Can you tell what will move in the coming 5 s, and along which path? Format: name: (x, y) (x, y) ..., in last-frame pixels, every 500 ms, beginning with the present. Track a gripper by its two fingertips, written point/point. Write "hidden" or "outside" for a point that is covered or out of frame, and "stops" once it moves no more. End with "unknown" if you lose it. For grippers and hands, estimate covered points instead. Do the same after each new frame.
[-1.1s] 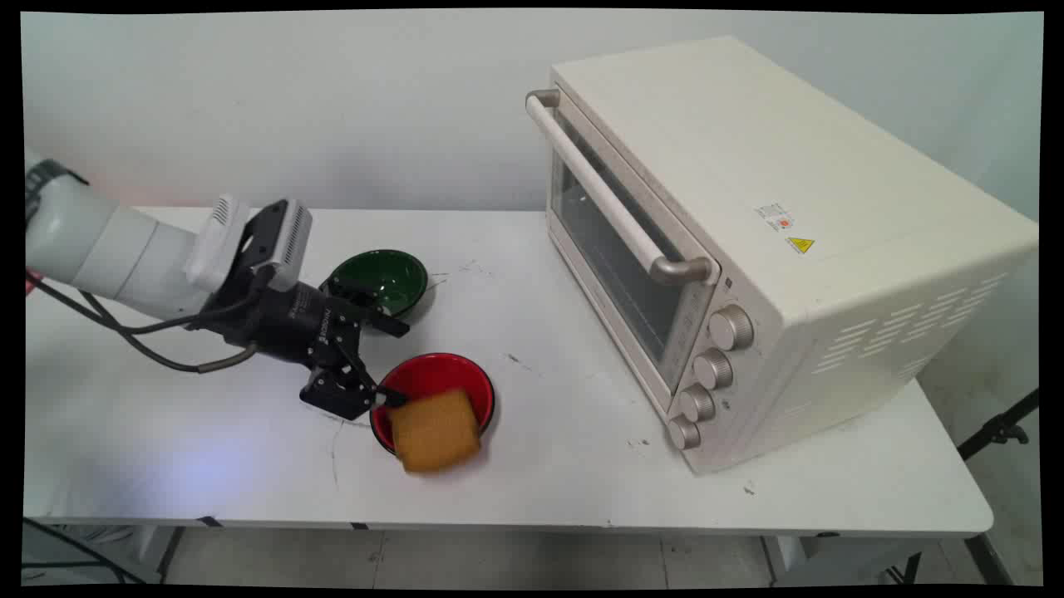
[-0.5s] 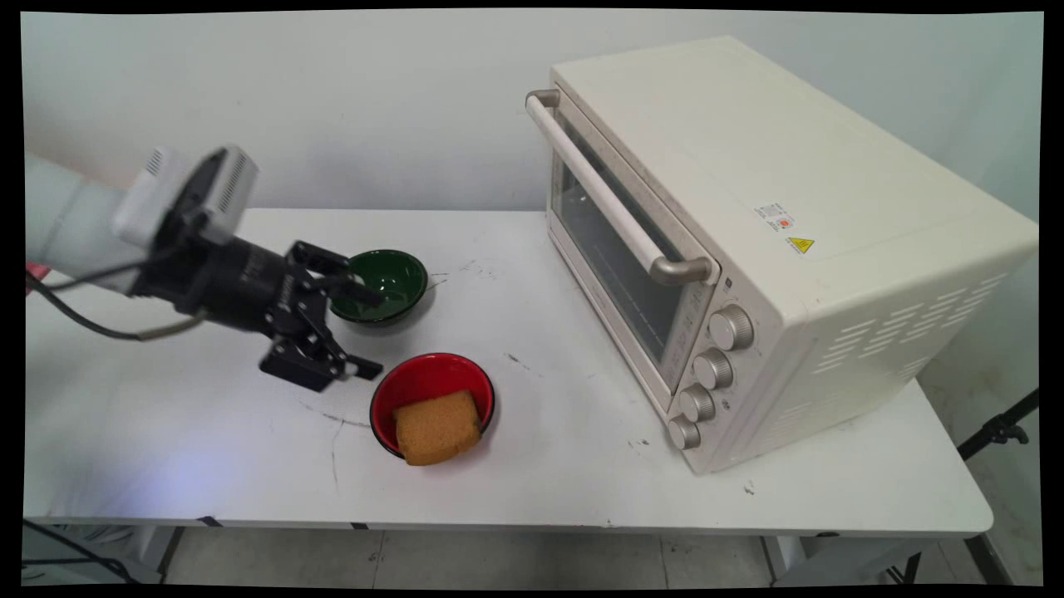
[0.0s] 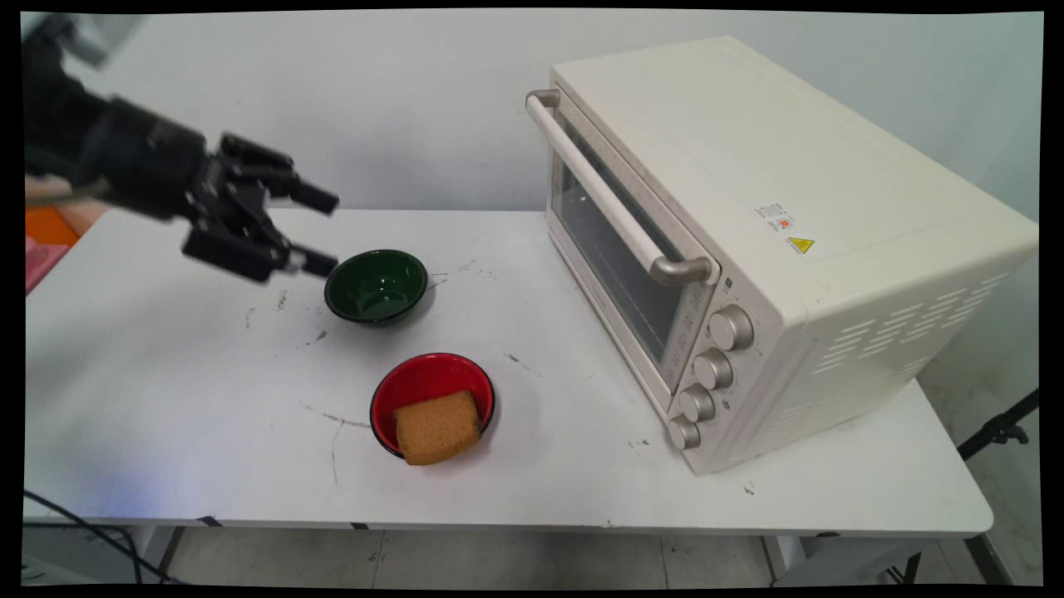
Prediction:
glass oven door with handle: (619, 246) (619, 246) (619, 246) (619, 246) (619, 246) (619, 246) (619, 246) (619, 246) (608, 248) (596, 252) (581, 258)
black robot gripper: (332, 267)/(334, 204) (356, 148)/(347, 100) (436, 127)/(426, 94) (521, 114)/(511, 94) (578, 125)/(568, 112) (593, 137)/(585, 126) (597, 150)/(589, 139) (600, 165)/(592, 153) (587, 176)/(579, 164) (565, 185)/(557, 174) (537, 196)/(530, 184)

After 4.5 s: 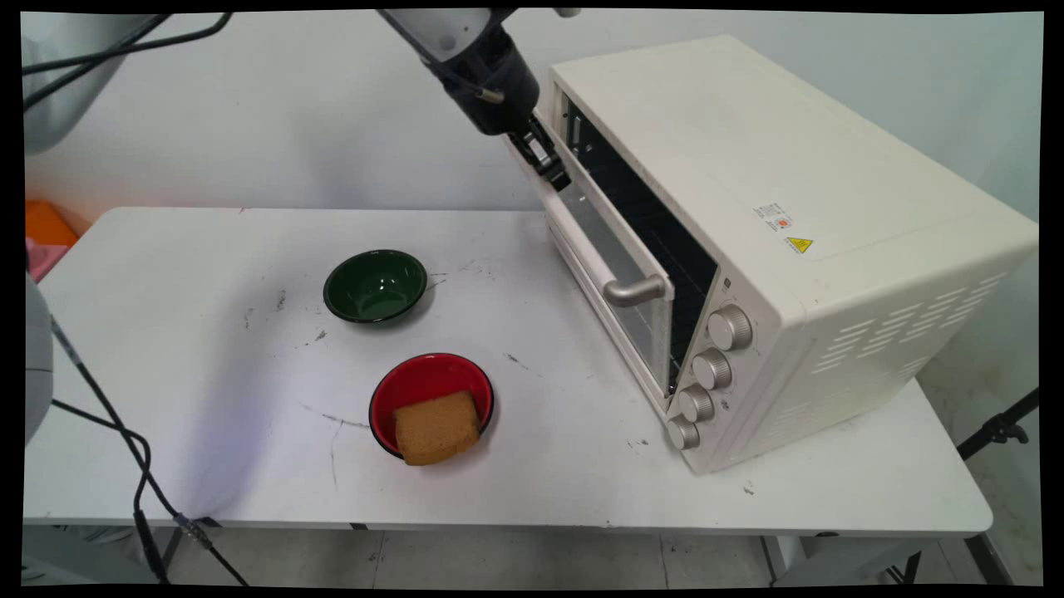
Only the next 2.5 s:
glass oven door with handle: (595, 252) (580, 259) (565, 266) (549, 278) (535, 289) (527, 297)
black robot gripper: (564, 186)/(555, 174) (535, 197)/(528, 185) (508, 210)/(501, 198) (489, 237)/(483, 226) (471, 267)/(466, 256) (459, 287)/(454, 276)

